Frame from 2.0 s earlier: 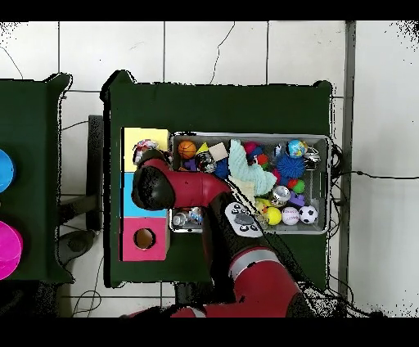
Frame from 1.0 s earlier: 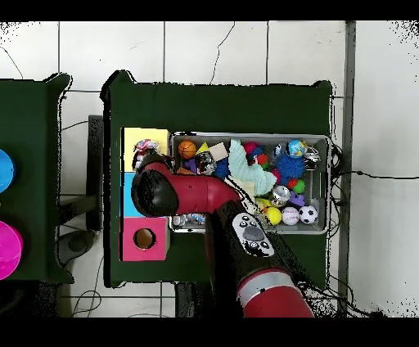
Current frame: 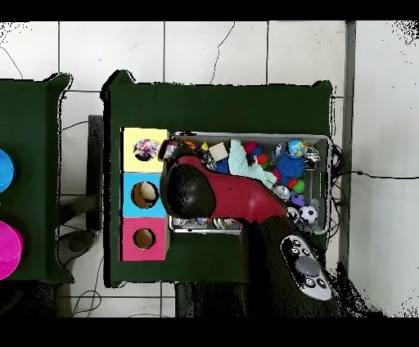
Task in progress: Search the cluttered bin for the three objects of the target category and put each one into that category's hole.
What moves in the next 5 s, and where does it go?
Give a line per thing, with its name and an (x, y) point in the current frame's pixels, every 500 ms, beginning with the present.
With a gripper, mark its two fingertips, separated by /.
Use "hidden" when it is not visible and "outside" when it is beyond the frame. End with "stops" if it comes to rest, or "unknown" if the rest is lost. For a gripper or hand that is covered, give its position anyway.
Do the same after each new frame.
gripper: (182, 140)/(182, 140) (164, 132)/(164, 132) (148, 131)/(148, 131) (145, 128)/(145, 128) (156, 136)/(156, 136) (156, 136)/(156, 136) (156, 136)/(156, 136) (158, 143)/(158, 143) (158, 147)/(158, 147) (155, 143)/(155, 143) (147, 147)/(147, 147)

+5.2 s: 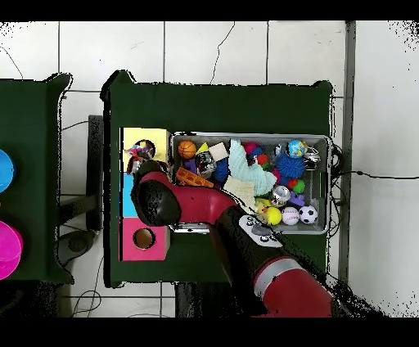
gripper: (145, 153)/(145, 153) (143, 145)/(143, 145) (143, 142)/(143, 142) (148, 141)/(148, 141) (156, 135)/(156, 135) stops

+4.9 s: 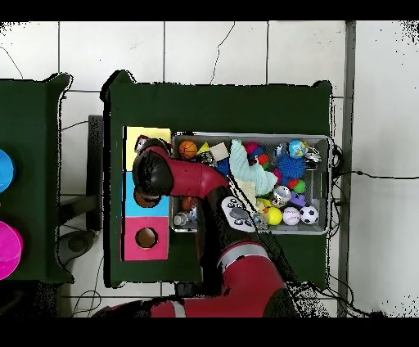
gripper: (155, 137)/(155, 137) (155, 138)/(155, 138) (154, 138)/(154, 138) (150, 141)/(150, 141) (151, 143)/(151, 143) (150, 145)/(150, 145) (145, 154)/(145, 154) (142, 157)/(142, 157) (143, 160)/(143, 160) (146, 160)/(146, 160) (160, 167)/(160, 167)

